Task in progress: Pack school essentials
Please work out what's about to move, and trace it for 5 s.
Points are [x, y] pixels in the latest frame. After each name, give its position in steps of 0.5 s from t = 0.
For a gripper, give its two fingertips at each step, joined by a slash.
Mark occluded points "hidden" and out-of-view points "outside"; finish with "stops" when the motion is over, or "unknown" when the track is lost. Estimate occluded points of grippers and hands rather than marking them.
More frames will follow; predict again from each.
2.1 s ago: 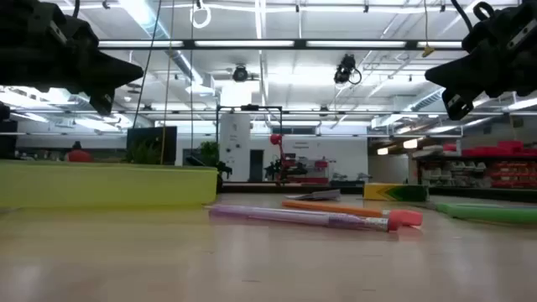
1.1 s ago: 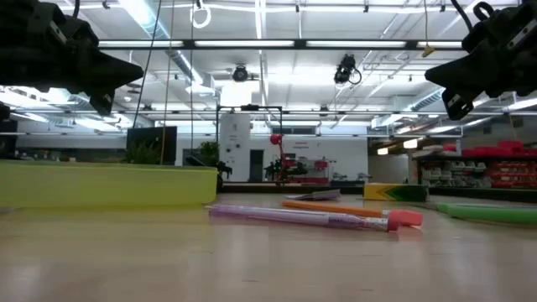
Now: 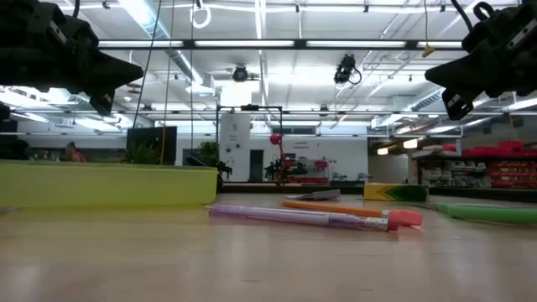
robot's left gripper: [142, 75]/[140, 73] [142, 75]/[140, 73] [142, 71]/[141, 69] [141, 44]/[139, 41] [136, 57]/[135, 55] [134, 88]/[133, 86] [142, 89]/[140, 86] [149, 89]/[146, 85] [174, 103]/[169, 97] [196, 120]/[190, 113] [226, 139]/[222, 134]

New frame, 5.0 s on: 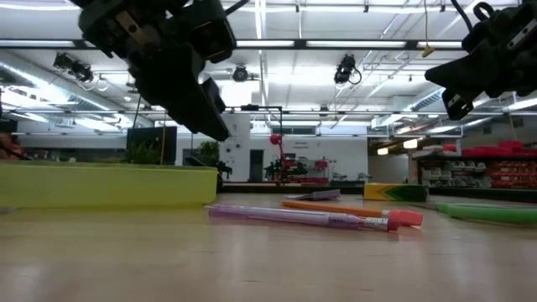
translucent purple pen: [286, 216] [286, 216] [291, 217] [296, 217] [300, 217] [300, 217] [299, 217] [295, 217] [286, 217] [277, 217] [269, 217]
robot's left gripper: [226, 139]/[222, 134] [250, 146]/[246, 140] [245, 160]/[240, 157] [262, 203]/[255, 203] [271, 205]/[264, 206] [277, 201]/[270, 202] [281, 201]/[276, 202] [270, 233]/[266, 234] [262, 228]/[260, 228] [266, 150]/[265, 149] [255, 118]/[254, 117]

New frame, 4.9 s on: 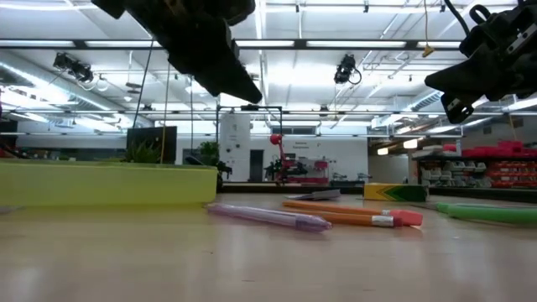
translucent purple pen: [269, 217] [269, 217] [269, 217] [269, 217] [269, 217] [258, 212] [237, 195] [220, 156] [206, 124] [177, 133] [157, 139]
robot's left gripper: [257, 100]/[256, 100] [274, 175]/[263, 174] [316, 200]/[296, 202] [325, 239]/[306, 241] [313, 256]/[309, 256] [317, 236]/[314, 236] [297, 219]/[294, 219] [284, 160]/[282, 160] [263, 137]/[261, 137] [226, 139]/[225, 139] [200, 147]/[200, 147]

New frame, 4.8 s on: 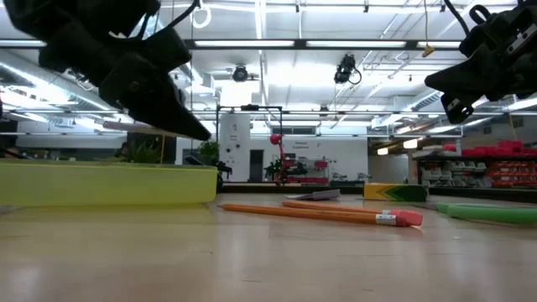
translucent purple pen: [156, 132] [158, 149] [159, 164] hidden hidden hidden hidden hidden hidden hidden hidden
robot's left gripper: [209, 138]/[208, 138] [187, 153]/[187, 153] [186, 162]/[186, 163] [181, 178]/[181, 180] [175, 186]/[176, 193] [181, 173]/[182, 178] [201, 155]/[202, 158] [217, 138]/[218, 141] [223, 147]/[222, 150] [239, 146]/[237, 147] [262, 120]/[259, 119]

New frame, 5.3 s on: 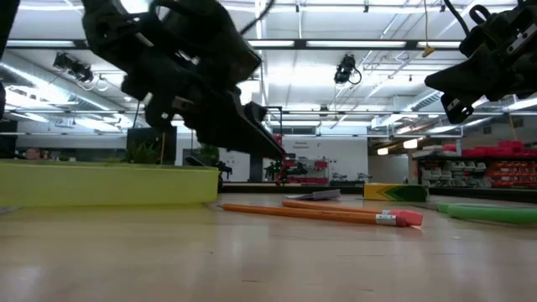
robot's left gripper: [282, 157]/[278, 157] [304, 184]/[291, 184] [320, 216]/[311, 218] [328, 226]/[320, 228] [318, 239]/[317, 239] [318, 236]/[317, 237] [319, 228]/[318, 230] [318, 233]/[316, 235] [317, 235]/[315, 236] [317, 232]/[315, 233] [312, 229]/[310, 230]

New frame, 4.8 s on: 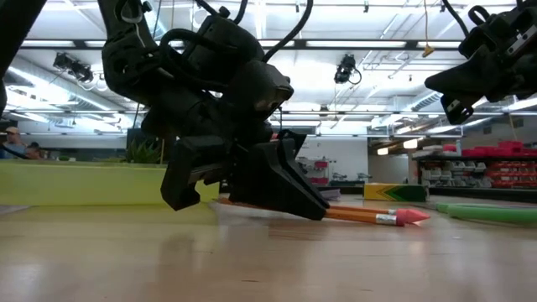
orange pencil with small eraser: [309, 211] [308, 211] [307, 210] [299, 210] [293, 210] [293, 210] [293, 210] [293, 210] [293, 210] [293, 210] [279, 209]
robot's left gripper: [312, 228]/[311, 230] [311, 228]/[310, 229] [311, 228]/[309, 230] [299, 222]/[297, 223] [295, 226]/[292, 228] [295, 226]/[293, 227] [295, 225]/[293, 227] [295, 225]/[293, 227] [295, 225]/[293, 227] [294, 225]/[292, 227] [287, 217]/[285, 219]

